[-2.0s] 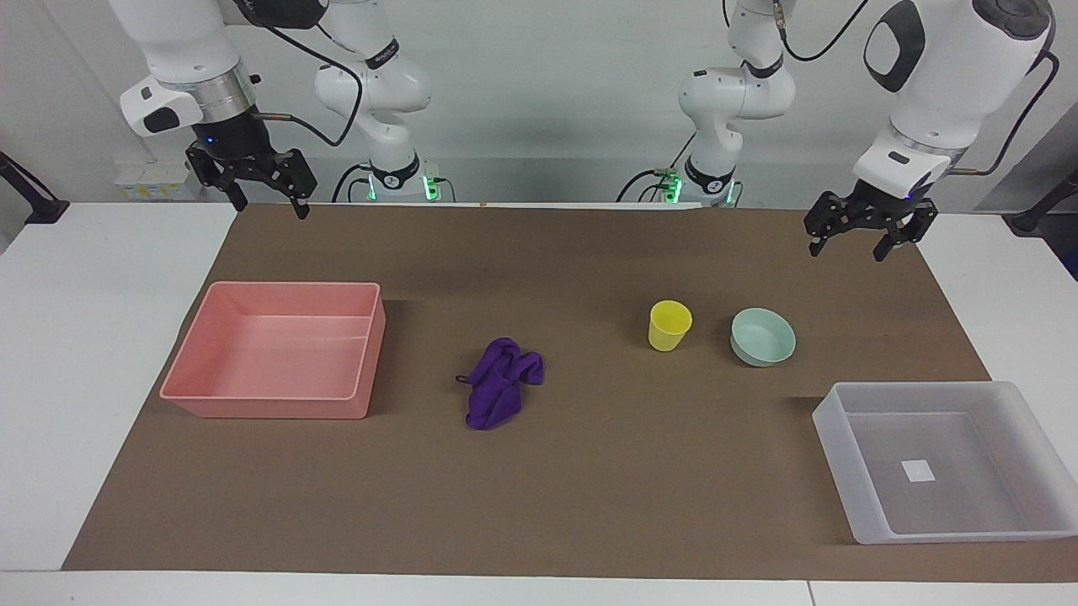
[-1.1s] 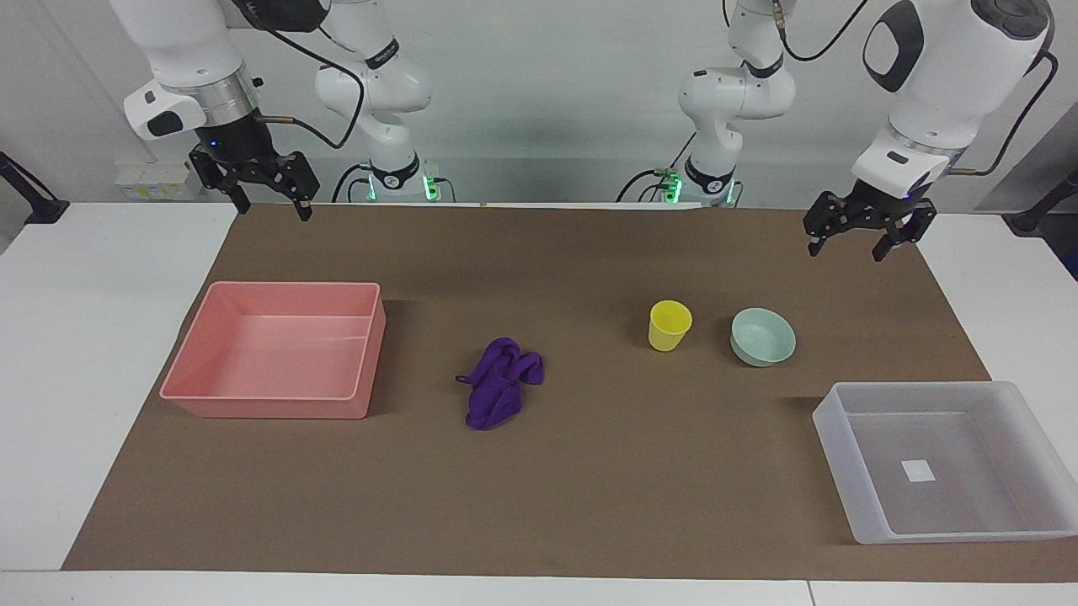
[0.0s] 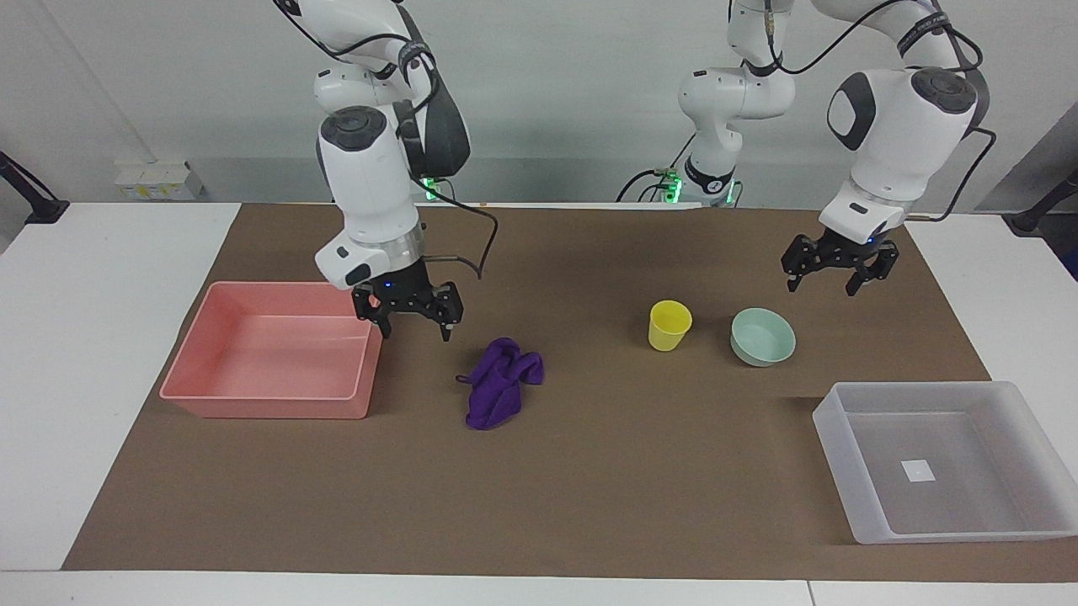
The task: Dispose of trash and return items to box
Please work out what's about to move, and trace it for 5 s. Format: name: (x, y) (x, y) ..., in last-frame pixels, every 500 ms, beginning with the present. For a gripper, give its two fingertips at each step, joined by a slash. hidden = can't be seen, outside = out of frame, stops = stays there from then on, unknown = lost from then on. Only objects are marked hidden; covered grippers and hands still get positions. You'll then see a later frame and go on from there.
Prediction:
purple cloth: (500, 382) (500, 382) (500, 385) (502, 371) (455, 322) (327, 322) (268, 337) (291, 358) (299, 360) stops
mint green bowl: (763, 337) (763, 337) (763, 337) (763, 340) (765, 351) (793, 347) (844, 350) (905, 395) (954, 461) (950, 477) (927, 474)
robot's left gripper: (795, 288)/(850, 291) (782, 321)/(830, 322) (767, 347)/(812, 346) (780, 355)/(791, 355) (792, 357)/(793, 357) (823, 350)/(825, 350) (876, 350)/(877, 350) (949, 387)/(950, 387) (988, 454)/(990, 454) (978, 471)/(979, 470) (948, 466)/(951, 465)
robot's right gripper: (388, 333)/(443, 335) (456, 386)/(504, 383) (476, 386)/(513, 385) (506, 372)/(512, 373) (451, 312)/(457, 313) (317, 321)/(324, 322) (260, 335)/(266, 336) (259, 343)/(290, 347) (277, 314)/(327, 322) (245, 241)/(300, 252) (233, 216)/(290, 226)

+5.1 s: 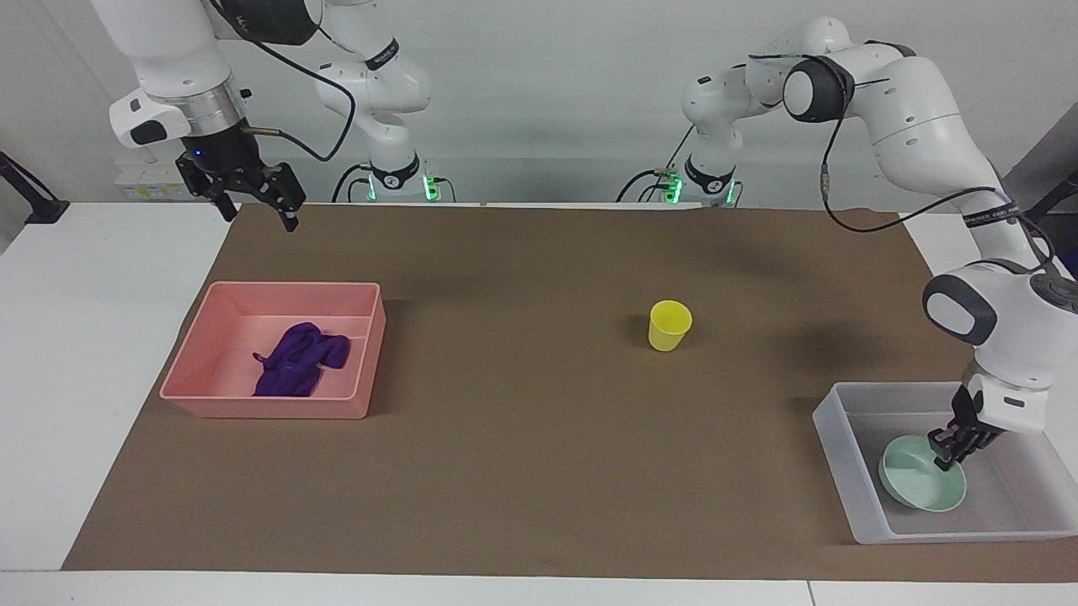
yellow cup: (669, 325) (669, 325) (669, 325) (670, 327) (673, 332) (669, 331) (728, 348) (847, 384) (943, 417) (953, 457) (923, 460)
robot's left gripper: (945, 466)/(953, 464) (937, 445)/(981, 434) (831, 370)/(884, 369) (711, 343)/(761, 347) (681, 337)/(722, 341) (679, 336)/(681, 336) (734, 351)/(735, 351) (874, 386)/(876, 385) (965, 414)/(967, 414) (970, 455)/(972, 455) (940, 458)/(943, 457)

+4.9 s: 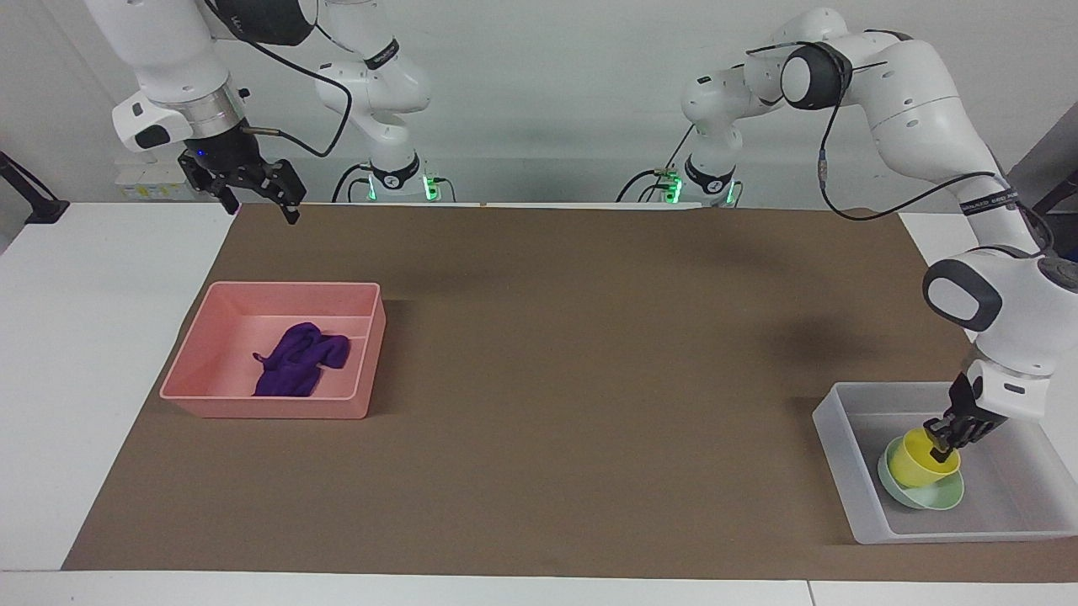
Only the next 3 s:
robot's left gripper: (942, 458)/(944, 457) (927, 455)/(960, 448) (874, 378)/(932, 379) (832, 294)/(892, 298) (848, 257)/(911, 261) (842, 247)/(903, 250) (845, 240)/(905, 242)

